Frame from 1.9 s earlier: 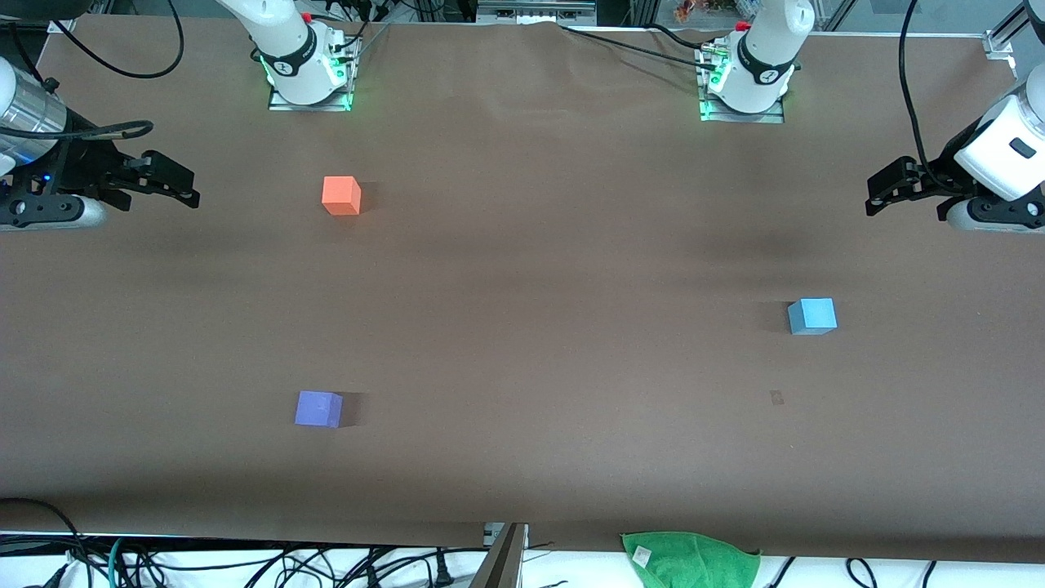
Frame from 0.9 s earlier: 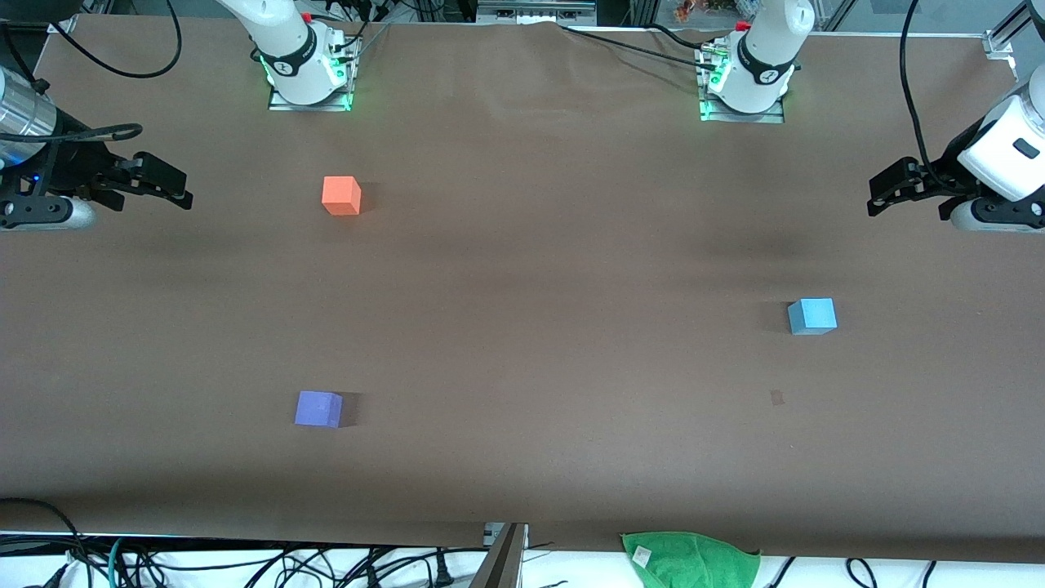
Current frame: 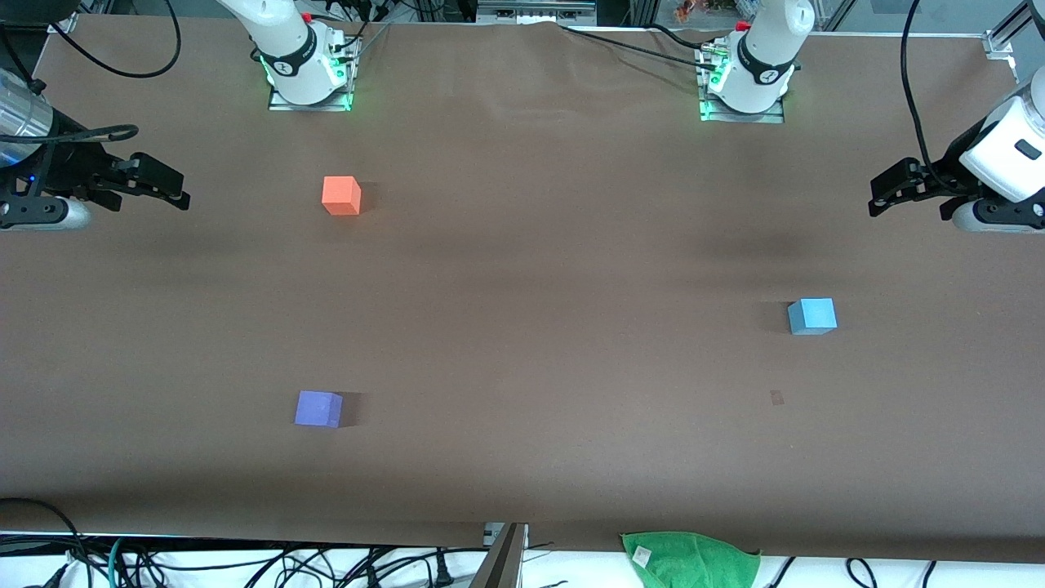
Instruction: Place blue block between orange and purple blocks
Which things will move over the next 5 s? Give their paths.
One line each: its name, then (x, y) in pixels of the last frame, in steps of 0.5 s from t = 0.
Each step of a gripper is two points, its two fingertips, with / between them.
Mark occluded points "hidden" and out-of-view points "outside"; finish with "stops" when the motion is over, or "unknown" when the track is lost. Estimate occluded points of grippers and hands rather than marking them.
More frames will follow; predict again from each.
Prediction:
light blue block: (812, 317) (812, 317) (812, 317) (812, 317) (812, 317) (809, 317) (810, 317) (791, 312) (714, 292) hidden hidden
robot's left gripper: (873, 210)/(939, 212) (868, 216)/(932, 218) (863, 268)/(919, 267) (818, 308)/(866, 308) (795, 319)/(839, 319) (787, 317)/(828, 317) (793, 323)/(821, 322) (792, 308)/(823, 311) (677, 278)/(709, 286) (534, 274)/(563, 277) (510, 277)/(537, 278)
robot's right gripper: (122, 205)/(184, 203) (121, 205)/(183, 204) (116, 205)/(177, 205) (115, 205)/(177, 205) (116, 206)/(177, 205) (116, 206)/(177, 205) (116, 206)/(177, 205) (117, 206)/(178, 205) (112, 207)/(173, 208) (121, 216)/(179, 217) (146, 235)/(201, 236)

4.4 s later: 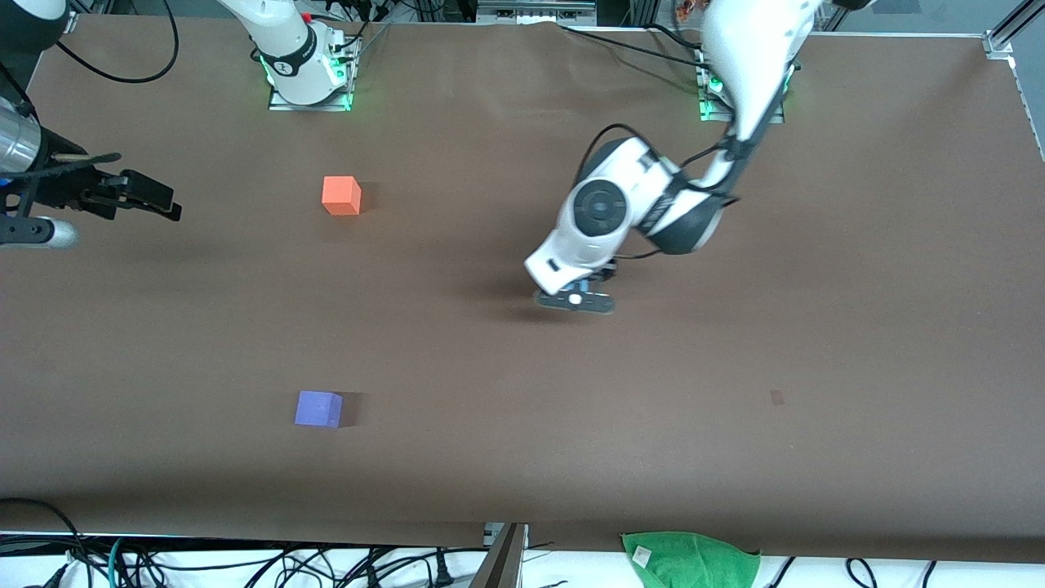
light blue block: hidden hidden hidden (524, 279) (524, 279) (524, 279) (524, 279) (499, 286) (473, 294) (440, 298) (394, 297)
robot's left gripper: (555, 272)/(585, 276) (511, 276)/(537, 277) (500, 278)/(543, 280) (576, 260)/(628, 257) (737, 260)/(798, 254) (855, 226)/(924, 226) (871, 212)/(939, 213) (866, 212)/(933, 212) stops
robot's right gripper: (116, 213)/(175, 214) (145, 234)/(201, 235) (150, 236)/(205, 237) (226, 248)/(279, 249) (388, 259)/(438, 265) (492, 268)/(536, 274) (503, 268)/(546, 271) (502, 272)/(540, 273) (496, 285)/(523, 286) (396, 302)/(424, 305) (308, 273)/(335, 277)

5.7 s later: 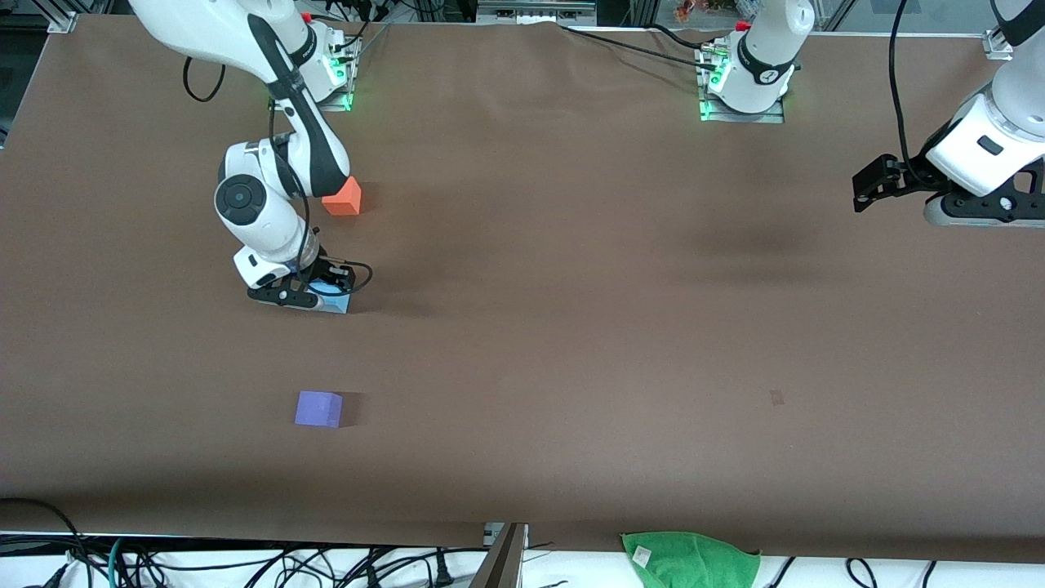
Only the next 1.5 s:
robot's right gripper: (317, 284)/(343, 289) (311, 288)/(351, 292) (299, 277)/(343, 280) (236, 199)/(290, 199)

